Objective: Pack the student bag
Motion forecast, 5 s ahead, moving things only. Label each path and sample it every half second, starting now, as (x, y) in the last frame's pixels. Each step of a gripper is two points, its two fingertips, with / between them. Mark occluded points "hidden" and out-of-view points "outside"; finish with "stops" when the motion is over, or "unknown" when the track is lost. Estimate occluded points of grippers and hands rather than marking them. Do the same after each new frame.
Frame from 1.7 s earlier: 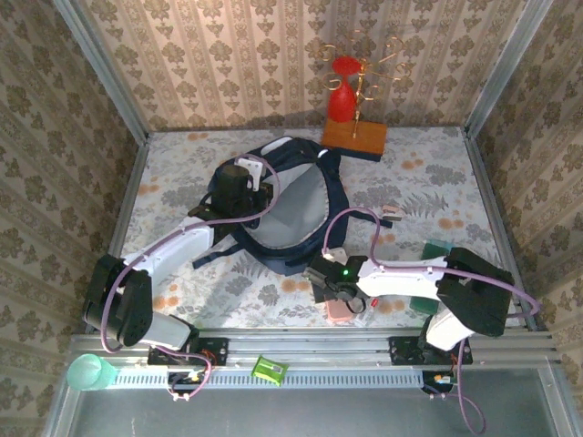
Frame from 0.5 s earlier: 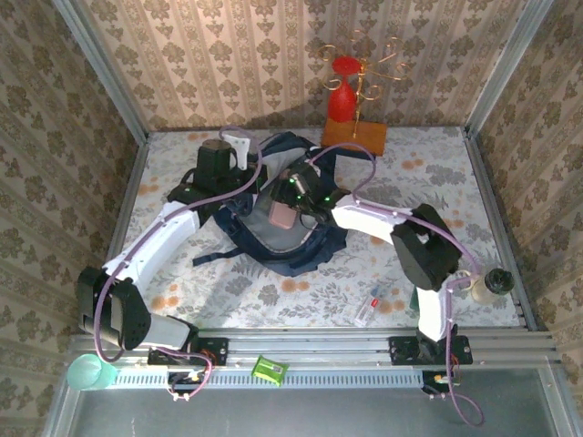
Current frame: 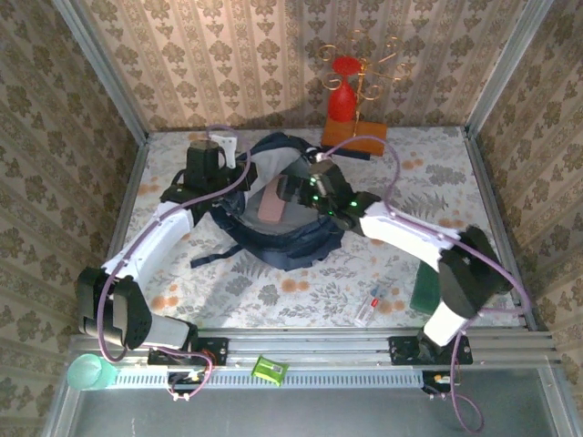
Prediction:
navy blue backpack: (277, 200) (279, 204) (280, 206) (280, 206) (279, 205) (279, 205) (278, 204) (278, 202) (273, 203) (266, 204) (260, 205)
dark green pencil case: (429, 279) (429, 279) (424, 279) (407, 273) (376, 257) (335, 236) (295, 215) (284, 201) hidden hidden hidden
left gripper: (256, 168)/(256, 175) (257, 174)/(257, 181) (257, 177)/(257, 183) (256, 178)/(256, 184) (256, 176)/(256, 182) (256, 173)/(256, 179) (256, 170)/(256, 176) (255, 169)/(255, 176) (268, 175)/(268, 185) (284, 183)/(284, 196) (301, 190)/(301, 208)
right gripper: (281, 178)/(279, 197) (376, 225)/(403, 247) (406, 248)/(450, 274) (385, 250)/(433, 268) (356, 237)/(400, 251) (321, 215)/(357, 229) (287, 194)/(313, 207) (273, 173)/(301, 183) (291, 170)/(310, 181) (315, 172)/(324, 184) (339, 174)/(337, 188)

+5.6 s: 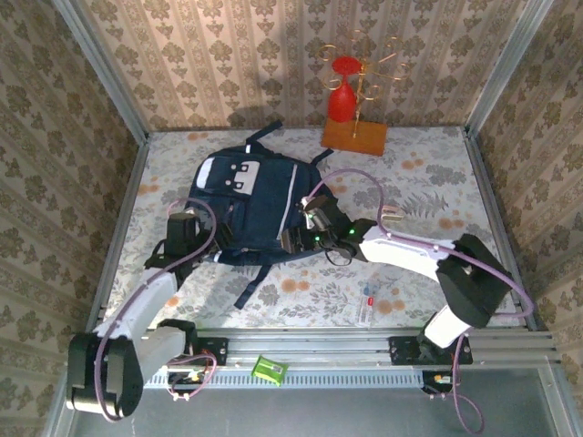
left gripper: (227, 227)/(232, 239) (232, 223)/(237, 236) (233, 224)/(238, 237) (231, 225)/(235, 237) (230, 229)/(235, 239) (232, 231)/(236, 240) (232, 232)/(236, 241) (232, 234)/(236, 243) (230, 235)/(234, 244) (233, 231)/(236, 243) (256, 228)/(262, 249)
right gripper: (282, 233)/(287, 250) (281, 232)/(285, 249) (282, 232)/(286, 250) (283, 232)/(288, 250) (260, 238)/(264, 256) (242, 243)/(245, 259) (250, 244)/(253, 259) (266, 247)/(268, 260) (287, 246)/(288, 257) (299, 241)/(300, 252) (304, 237)/(306, 248)

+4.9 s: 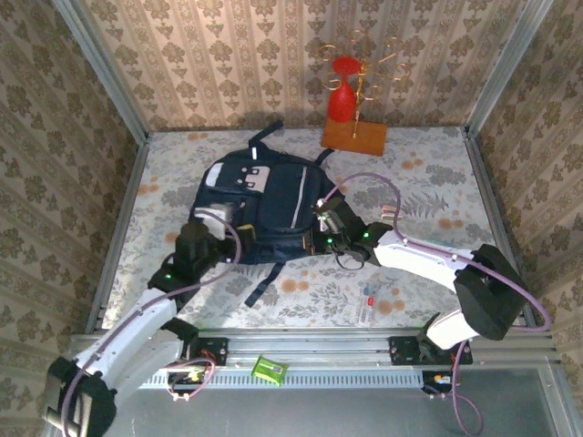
left gripper: (251, 227)/(254, 244) (273, 233)/(286, 263) (279, 238)/(284, 252) (264, 238)/(268, 248) (264, 238)/(268, 248) (264, 238)/(268, 248) (264, 238)/(268, 248) (272, 230)/(280, 249) (284, 223)/(296, 251) (285, 233)/(291, 248) (278, 235)/(281, 247)
right gripper: (303, 238)/(305, 249) (309, 233)/(311, 244) (312, 229)/(315, 240) (328, 229)/(331, 243) (292, 240)/(300, 258) (293, 236)/(302, 253) (305, 231)/(310, 245) (314, 227)/(318, 239) (315, 231)/(319, 243) (322, 229)/(326, 242) (328, 221)/(332, 237)

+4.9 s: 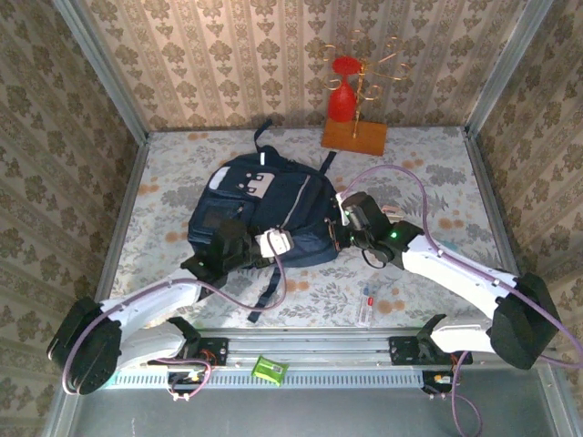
navy blue backpack: (262, 208) (261, 209) (261, 210) (261, 210) (261, 212) (260, 218) (258, 222) stops
left gripper: (281, 237)/(284, 247) (262, 228)/(271, 249) (280, 215)/(300, 252) (302, 219)/(313, 251) (301, 227)/(308, 249) (278, 241)/(281, 251) (272, 245)/(275, 253) stops
right gripper: (328, 223)/(332, 239) (327, 212)/(330, 229) (325, 213)/(329, 229) (330, 219)/(333, 233) (329, 222)/(332, 235) (327, 217)/(329, 230) (321, 206)/(323, 219) (313, 197)/(314, 209) (320, 180)/(319, 194) (325, 184)/(325, 198) (319, 196)/(319, 207)

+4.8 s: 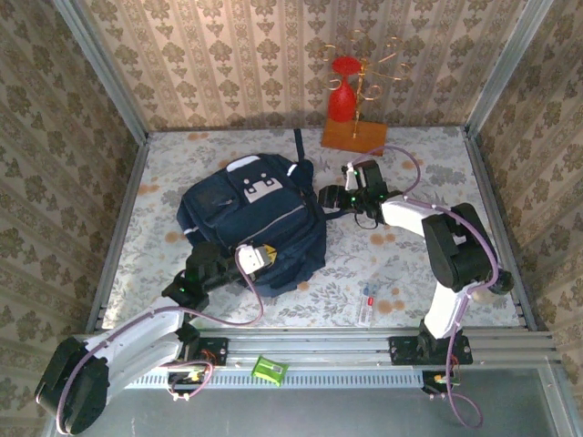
navy blue backpack: (254, 223) (257, 223) (281, 224) (277, 205) (273, 190) (271, 190) stops
left gripper: (272, 248)/(275, 255) (271, 245)/(273, 252) (255, 230)/(259, 238) (230, 217)/(235, 227) (216, 207)/(221, 219) (246, 212)/(249, 223) (275, 214)/(277, 224) (284, 214)/(286, 222) (269, 209)/(270, 217) (254, 205)/(256, 213) (243, 206)/(245, 215)
right gripper: (320, 191)/(320, 204) (318, 203)/(319, 211) (322, 237)/(322, 248) (318, 226)/(318, 241) (312, 218)/(312, 236) (298, 220)/(299, 234) (291, 222)/(292, 234) stops

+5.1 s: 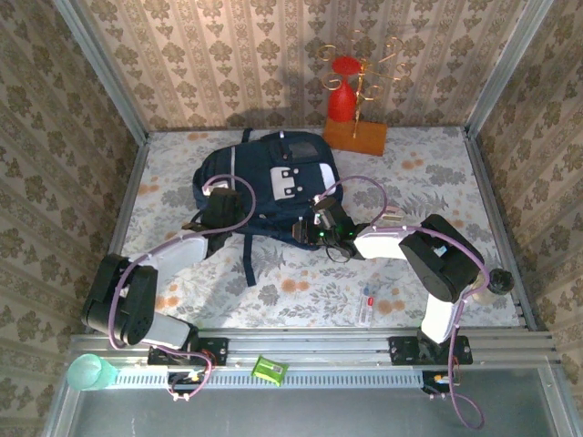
navy blue backpack: (269, 188) (269, 188) (275, 188) (278, 190) (278, 192) (279, 194) (289, 202) (274, 199) stops
left gripper: (241, 206)/(243, 216) (243, 208)/(245, 217) (248, 217)/(249, 225) (252, 224)/(252, 232) (255, 229)/(255, 238) (257, 234)/(256, 243) (251, 236)/(250, 245) (251, 256)/(247, 264) (252, 231)/(250, 256) (260, 230)/(257, 248) (263, 231)/(261, 244)
right gripper: (293, 226)/(294, 237) (293, 226)/(294, 237) (315, 215)/(316, 225) (317, 216)/(318, 226) (307, 226)/(308, 235) (298, 236)/(299, 244) (322, 231)/(323, 239) (314, 209)/(315, 218) (319, 208)/(320, 217) stops

